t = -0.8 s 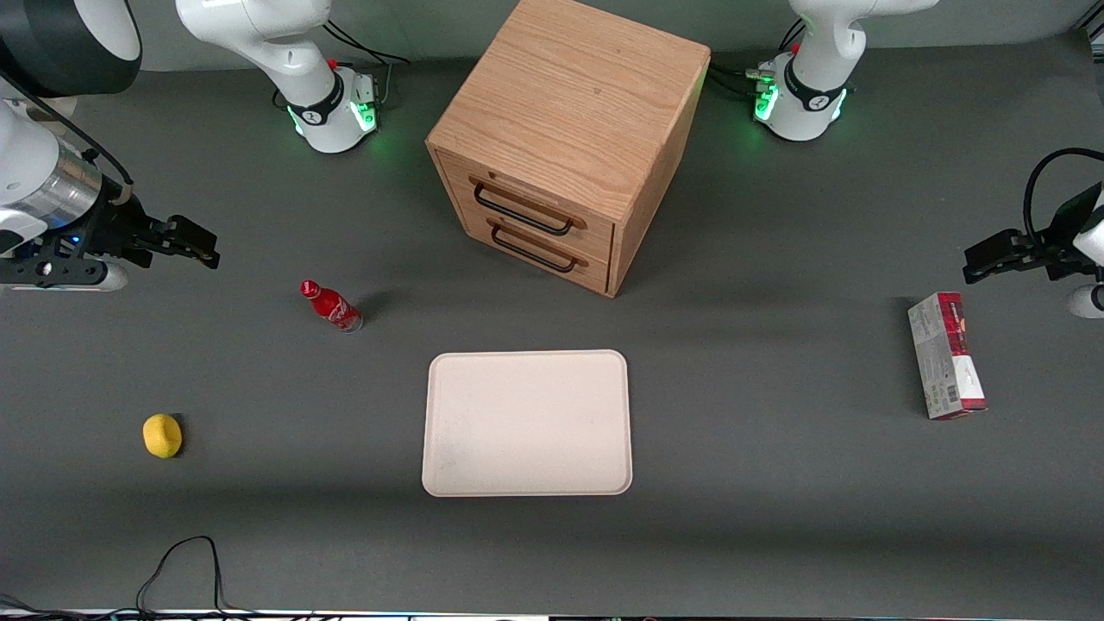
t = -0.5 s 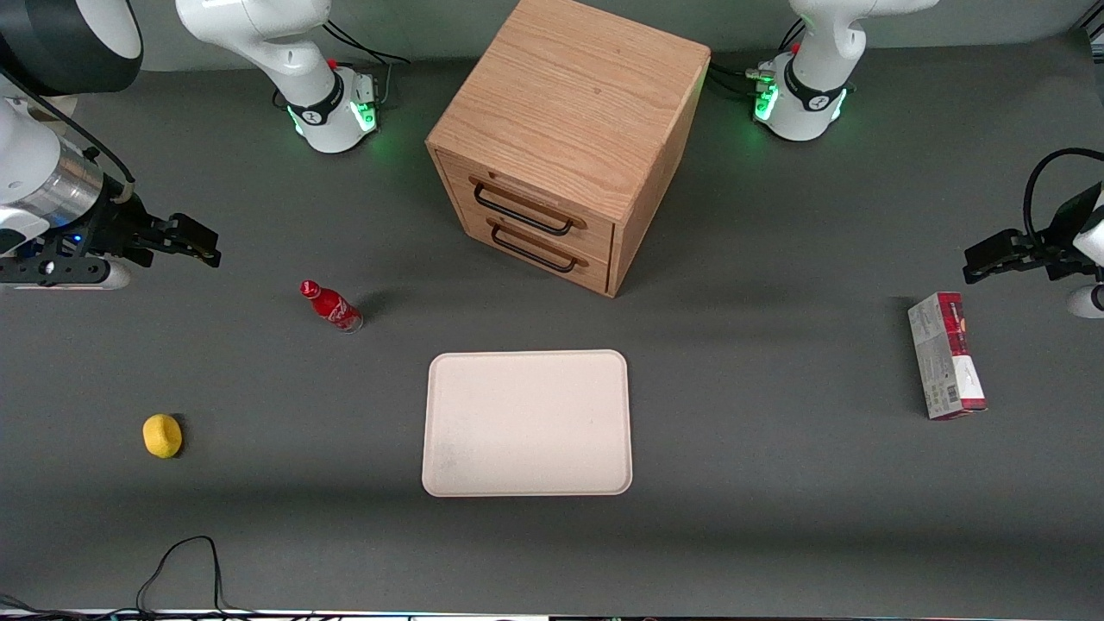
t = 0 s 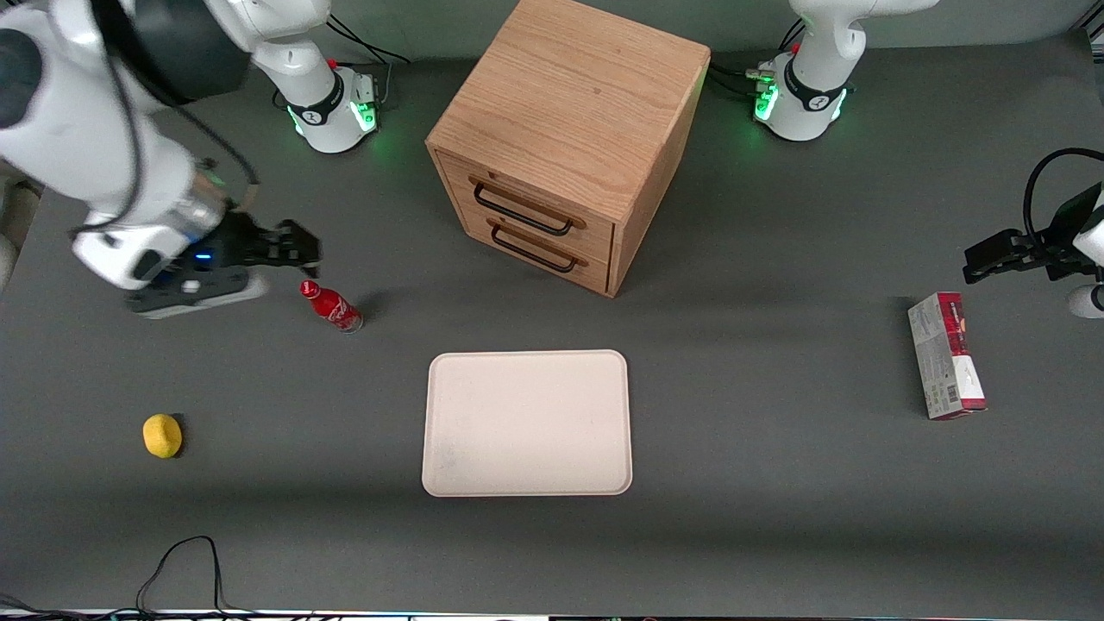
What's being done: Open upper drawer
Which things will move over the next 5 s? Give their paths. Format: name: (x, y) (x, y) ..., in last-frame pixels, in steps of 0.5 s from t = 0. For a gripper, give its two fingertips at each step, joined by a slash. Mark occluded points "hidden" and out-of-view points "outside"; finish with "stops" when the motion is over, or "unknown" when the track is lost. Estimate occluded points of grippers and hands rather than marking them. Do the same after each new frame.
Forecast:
wooden upper drawer with black handle: (559, 143) (559, 143) (559, 143) (559, 143) (559, 143) (559, 143) (553, 154) (540, 177) (523, 207) (509, 233) (495, 259)
gripper: (249, 287)/(314, 273) (426, 246)/(476, 206) (484, 252)/(516, 204) (504, 252)/(532, 205) (505, 253)/(530, 205) (501, 258)/(526, 210) (500, 266)/(523, 218) (467, 304)/(489, 255) (427, 343)/(455, 295) (392, 378)/(425, 330) (327, 421)/(373, 371)

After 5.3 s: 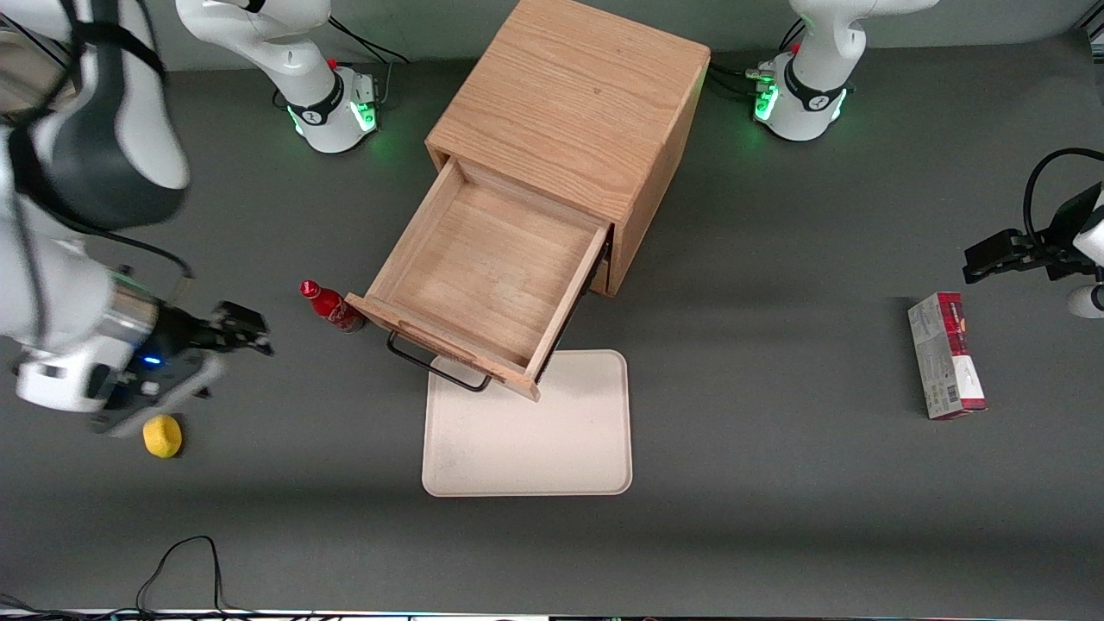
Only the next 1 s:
gripper: (206, 388)/(264, 350) (153, 279)/(215, 271) (141, 260)/(205, 253)

